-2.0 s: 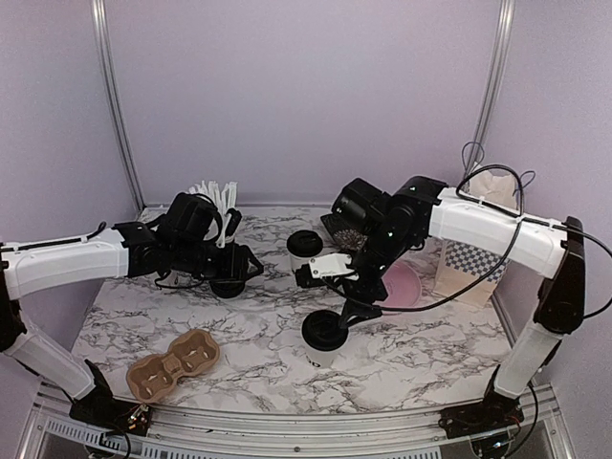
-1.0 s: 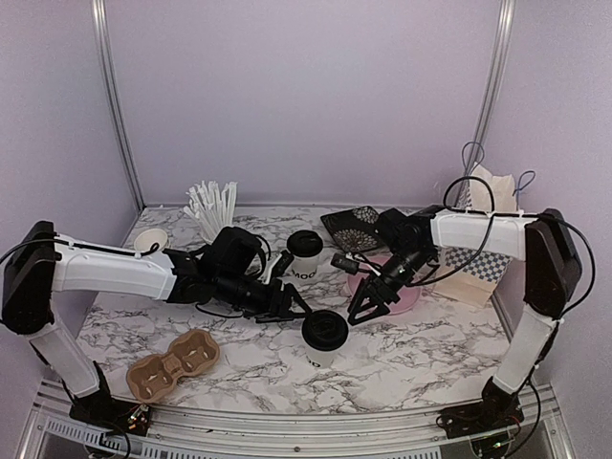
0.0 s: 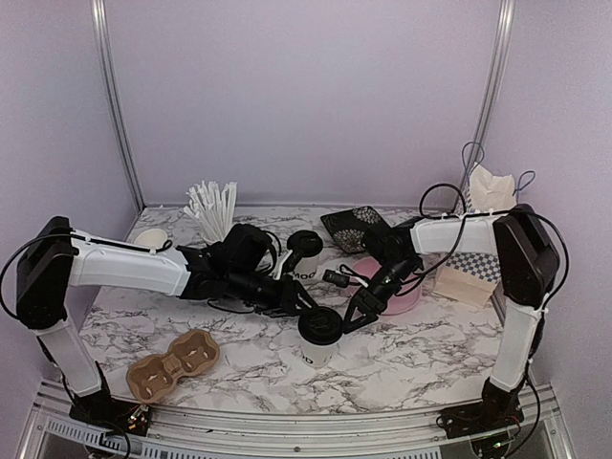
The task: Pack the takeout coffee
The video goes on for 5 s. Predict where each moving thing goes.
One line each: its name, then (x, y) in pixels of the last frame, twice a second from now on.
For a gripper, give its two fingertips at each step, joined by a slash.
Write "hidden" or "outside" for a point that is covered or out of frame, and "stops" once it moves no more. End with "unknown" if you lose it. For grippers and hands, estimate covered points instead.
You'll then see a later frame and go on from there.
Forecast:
white coffee cup with black lid: (319, 336) (319, 337) (318, 338) (319, 338) (321, 340) (324, 344) (325, 349) (325, 353) stops
robot's left gripper: (307, 315)/(315, 313) (302, 316)/(317, 316) (278, 304)/(290, 302) (286, 320)/(296, 317) (290, 327)/(300, 325) (291, 327)/(302, 324) (292, 327)/(304, 325) (296, 341)/(308, 339) (286, 343)/(301, 342) (294, 351)/(309, 351) (296, 352)/(310, 351)
robot's right gripper: (344, 331)/(347, 325) (345, 327)/(348, 319) (345, 317)/(347, 309) (340, 318)/(340, 312) (340, 319)/(341, 314) (342, 323)/(343, 317) (343, 324)/(344, 319) (344, 329)/(345, 322) (352, 334)/(351, 325) (350, 345)/(348, 334) (349, 345)/(347, 337)

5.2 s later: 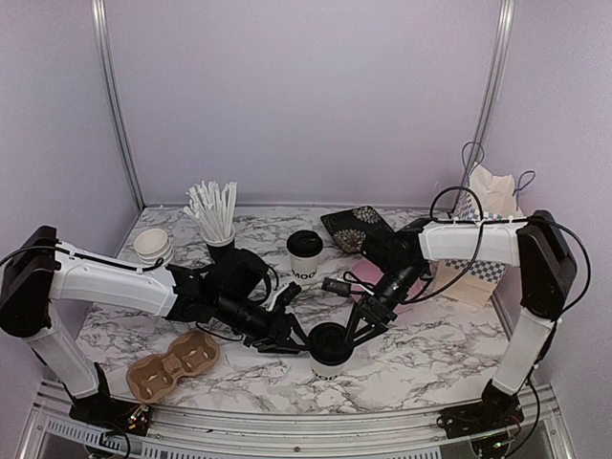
white coffee cup with black lid: (330, 350) (328, 348) (326, 338) (325, 337) (328, 337) (328, 337) (328, 336) (329, 312) (334, 289) (333, 288) (306, 293)
robot's left gripper: (298, 351)/(309, 348) (301, 349)/(308, 346) (304, 317)/(318, 315) (284, 318)/(299, 314) (295, 333)/(308, 329) (298, 336)/(310, 333) (297, 328)/(309, 327) (295, 295)/(308, 296) (285, 298)/(311, 297) (276, 300)/(302, 296) (261, 291)/(287, 284)
robot's right gripper: (348, 346)/(347, 339) (347, 344)/(349, 342) (349, 330)/(348, 322) (355, 318)/(356, 312) (350, 319)/(351, 313) (348, 321)/(350, 316) (348, 324)/(351, 322) (351, 331)/(351, 325) (352, 327)/(353, 320) (342, 298)/(354, 281) (331, 313)/(347, 292)

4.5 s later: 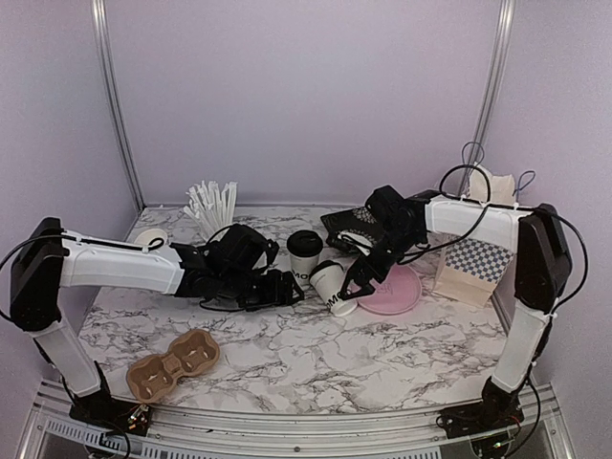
white coffee cup with black lid: (333, 288) (306, 293) (315, 295) (320, 295) (324, 295) (327, 296) (331, 292) (334, 291) (340, 290) (335, 310) (333, 314)
robot's left gripper: (276, 300)/(302, 296) (261, 291)/(287, 284) (280, 289)/(311, 289) (293, 311)/(320, 318) (294, 316)/(315, 325) (304, 313)/(320, 323) (311, 310)/(326, 320) (311, 308)/(328, 319) (284, 302)/(310, 317) (266, 280)/(295, 290) (286, 287)/(313, 293)
robot's right gripper: (342, 298)/(354, 281) (331, 313)/(347, 292) (345, 295)/(360, 277) (360, 280)/(375, 265) (358, 281)/(370, 267) (352, 285)/(361, 275) (352, 286)/(356, 280) (353, 285)/(355, 279) (355, 287)/(362, 273) (345, 314)/(351, 289) (340, 322)/(345, 288)

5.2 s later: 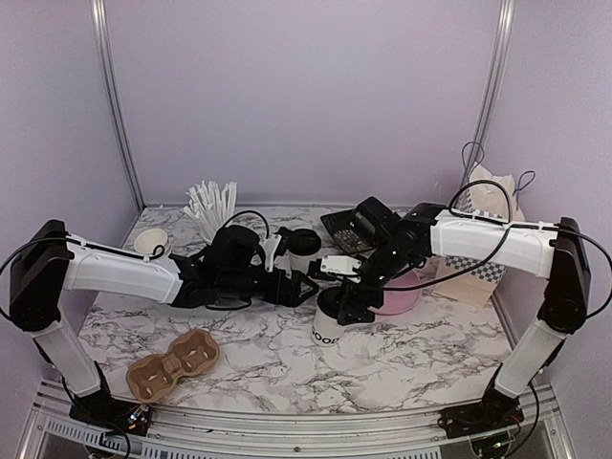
white coffee cup with black lid: (332, 316) (330, 317) (329, 319) (330, 319) (330, 319) (330, 319) (329, 318) (329, 317) (329, 317) (329, 314) (331, 296)
robot's left gripper: (291, 284)/(318, 290) (294, 289)/(319, 293) (307, 301)/(329, 305) (312, 305)/(331, 307) (315, 306)/(332, 307) (315, 306)/(332, 308) (316, 306)/(333, 308) (307, 295)/(334, 300) (277, 240)/(311, 251) (261, 246)/(296, 256) (250, 249)/(286, 259)
robot's right gripper: (340, 323)/(344, 289) (337, 327)/(340, 293) (340, 323)/(344, 290) (349, 298)/(353, 290) (349, 304)/(352, 300) (351, 308)/(354, 305) (351, 312)/(354, 311) (353, 300)/(358, 294) (342, 315)/(342, 282) (334, 317)/(335, 286) (334, 297)/(338, 273)

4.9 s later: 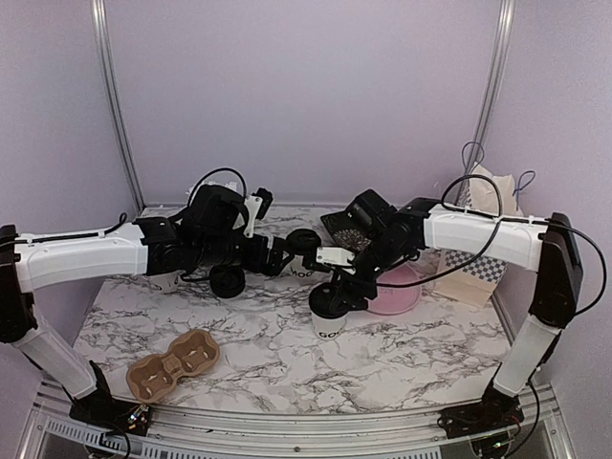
white coffee cup with black lid: (328, 310) (338, 258) (333, 256) stops
brown cardboard cup carrier: (173, 365) (173, 365) (173, 365) (173, 365) (173, 365) (173, 365) (173, 365) (173, 365) (174, 364) (184, 359) (201, 346)
checkered paper bag with blue handles: (479, 241) (479, 241) (479, 241) (479, 241) (479, 241) (479, 241) (480, 238) (488, 222) (472, 186) (460, 180) (448, 180)
robot's left gripper: (258, 245)/(293, 255) (217, 285)/(250, 299) (200, 297)/(231, 312) (211, 284)/(243, 299) (223, 278)/(254, 292) (222, 283)/(252, 297) (218, 280)/(248, 294) (215, 272)/(247, 287) (182, 310)/(205, 317) (189, 345)/(189, 345) (227, 318)/(228, 318)
robot's right gripper: (333, 310)/(335, 284) (339, 254)/(349, 236) (332, 254)/(346, 234) (366, 204)/(385, 181) (485, 173)/(509, 166) (512, 206)/(534, 203) (508, 204)/(516, 203) (513, 178)/(513, 178) (498, 139)/(499, 139) (491, 116)/(491, 116) (490, 125)/(491, 124)

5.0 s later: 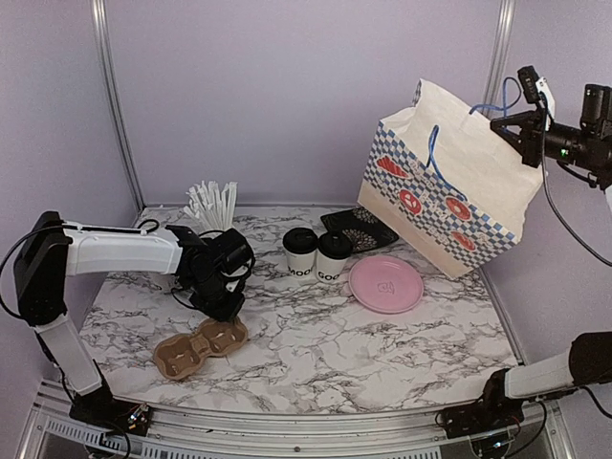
brown cardboard cup carrier: (201, 346) (205, 341) (205, 341) (205, 341) (204, 339) (204, 340) (205, 334) (213, 253) (207, 169) (234, 170) (284, 190)
checkered paper bag with blue handles: (447, 180) (451, 192) (446, 195) (446, 194) (444, 200) (444, 198) (438, 205) (395, 243) (363, 304) (341, 318) (337, 316)
robot's left gripper: (227, 318)/(228, 318) (206, 301)/(222, 309) (202, 327)/(218, 336) (201, 335)/(213, 343) (199, 329)/(214, 339) (201, 332)/(213, 340) (202, 334)/(211, 340) (213, 265)/(223, 269) (187, 150)/(196, 151) (216, 163)/(223, 165) (297, 193)/(303, 198)
robot's right gripper: (490, 125)/(491, 124) (485, 141)/(485, 141) (483, 142)/(483, 142) (481, 143)/(481, 143) (479, 147)/(479, 147) (478, 148)/(478, 148) (476, 151)/(476, 151) (426, 180)/(426, 180) (362, 245)/(361, 244) (335, 256)/(333, 252) (376, 210)/(366, 188)

